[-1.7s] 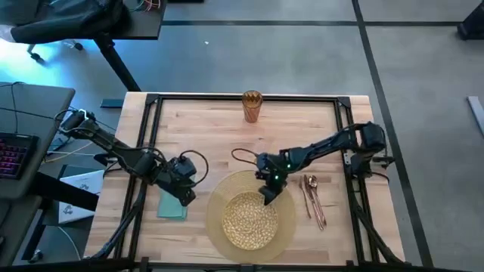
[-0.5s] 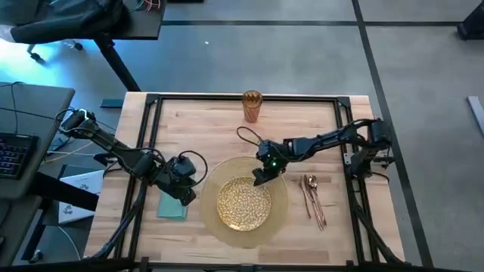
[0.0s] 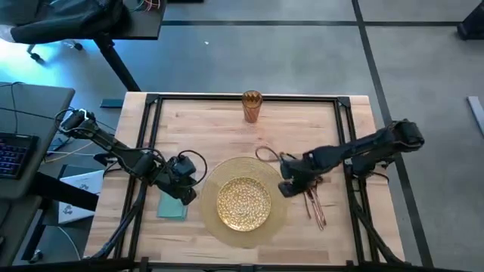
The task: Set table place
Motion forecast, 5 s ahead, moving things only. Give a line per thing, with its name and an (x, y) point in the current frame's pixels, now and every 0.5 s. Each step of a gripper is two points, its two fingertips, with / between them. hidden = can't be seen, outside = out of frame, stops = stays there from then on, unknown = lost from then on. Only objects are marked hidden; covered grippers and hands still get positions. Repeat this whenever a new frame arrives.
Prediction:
copper fork: (305, 196) (298, 198) (293, 199) (293, 199) (293, 199) (292, 200) (288, 201) (288, 201) (289, 197) (263, 184) (209, 176)
left gripper: (186, 205)/(197, 196) (186, 205)/(197, 196) (186, 205)/(197, 196) (187, 204)/(197, 195) (187, 204)/(197, 195) (187, 204)/(197, 195) (187, 204)/(197, 195) (187, 204)/(197, 195) (187, 204)/(197, 195) (182, 200)/(194, 188) (167, 187)/(184, 166)
right gripper: (286, 196)/(280, 187) (289, 199)/(284, 192) (292, 200)/(287, 195) (293, 196)/(287, 192) (293, 193)/(287, 189) (291, 191)/(286, 188) (287, 196)/(282, 193) (289, 204)/(285, 201) (289, 199)/(286, 197) (264, 187)/(260, 185) (212, 180)/(208, 177)

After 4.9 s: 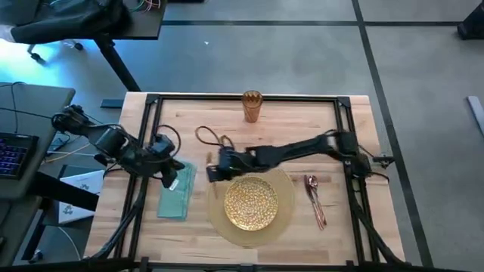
teal folded napkin: (176, 190) (176, 190) (176, 190) (176, 190) (176, 190) (176, 190) (176, 190) (176, 190) (186, 193) (197, 192) (197, 192)
copper fork: (212, 175) (200, 180) (187, 185) (181, 188) (182, 189) (182, 189) (182, 189) (182, 189) (190, 190) (201, 190) (201, 190)
left gripper: (167, 187)/(185, 166) (167, 184)/(182, 163) (166, 180)/(180, 159) (166, 178)/(178, 157) (166, 178)/(178, 157) (167, 178)/(179, 158) (169, 178)/(179, 161) (179, 183)/(186, 172) (196, 189)/(200, 183) (203, 184)/(206, 180) (200, 199)/(203, 193)
right gripper: (214, 179)/(210, 177) (202, 183)/(198, 180) (190, 186)/(186, 183) (182, 189)/(179, 184) (184, 185)/(178, 178) (209, 180)/(203, 173) (267, 191)/(260, 185) (288, 196)/(279, 187) (284, 196)/(275, 184) (279, 192)/(271, 181) (287, 200)/(279, 190)

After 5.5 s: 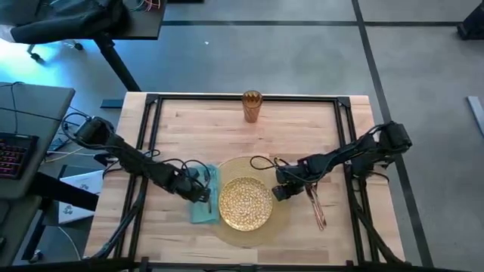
copper spoon: (318, 199) (318, 199) (318, 199) (321, 201) (306, 202) (279, 204) (271, 203) stops
copper knife: (313, 202) (313, 202) (313, 202) (313, 202) (313, 202) (313, 202) (313, 202) (313, 202) (313, 202) (309, 202) (294, 202)
left gripper: (206, 202)/(209, 196) (206, 200)/(211, 192) (207, 199)/(213, 189) (207, 200)/(213, 189) (203, 201)/(210, 190) (196, 202)/(206, 190) stops
right gripper: (281, 200)/(273, 190) (299, 199)/(292, 192) (317, 197)/(311, 194) (321, 198)/(316, 195) (307, 198)/(302, 195) (281, 197)/(276, 195) (274, 196)/(269, 194) (273, 195)/(266, 193) (311, 203)/(304, 201) (310, 204)/(305, 202) (296, 202)/(291, 200)

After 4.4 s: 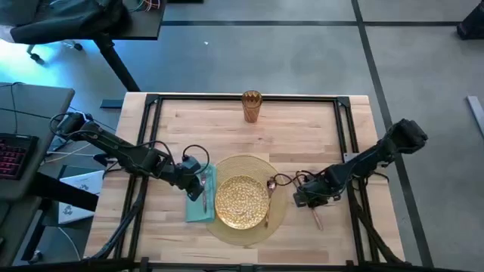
copper knife: (312, 202) (297, 202) (283, 201) stops
amber drinking glass: (252, 106) (252, 106) (252, 106) (252, 106) (252, 106) (252, 106) (252, 106) (256, 111) (261, 117) (274, 143) (280, 153)
left gripper: (194, 201)/(203, 188) (194, 201)/(203, 188) (194, 201)/(203, 188) (194, 201)/(203, 188) (196, 199)/(210, 183) (201, 193)/(218, 177) (206, 186)/(222, 172) stops
right gripper: (313, 204)/(308, 202) (299, 202)/(294, 200) (285, 200)/(280, 198) (283, 199)/(276, 197) (292, 184)/(279, 180) (292, 157)/(273, 147) (267, 124)/(251, 107) (265, 125)/(252, 114) (265, 127)/(254, 122) (279, 155)/(269, 151) (285, 167)/(275, 163)

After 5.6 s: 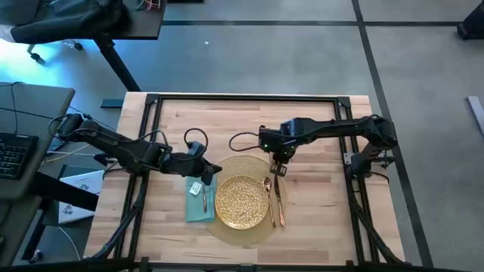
left gripper: (208, 185)/(222, 168) (208, 185)/(222, 168) (208, 185)/(222, 168) (208, 185)/(222, 168) (208, 184)/(222, 168) (208, 184)/(222, 168) (207, 183)/(223, 166) (205, 183)/(224, 161) (185, 179)/(212, 155) (170, 179)/(199, 156) (168, 182)/(197, 160)
right gripper: (284, 168)/(273, 164) (284, 167)/(272, 163) (298, 165)/(281, 156) (336, 160)/(313, 142) (335, 166)/(310, 147) (334, 173)/(306, 153) (332, 177)/(304, 155) stops

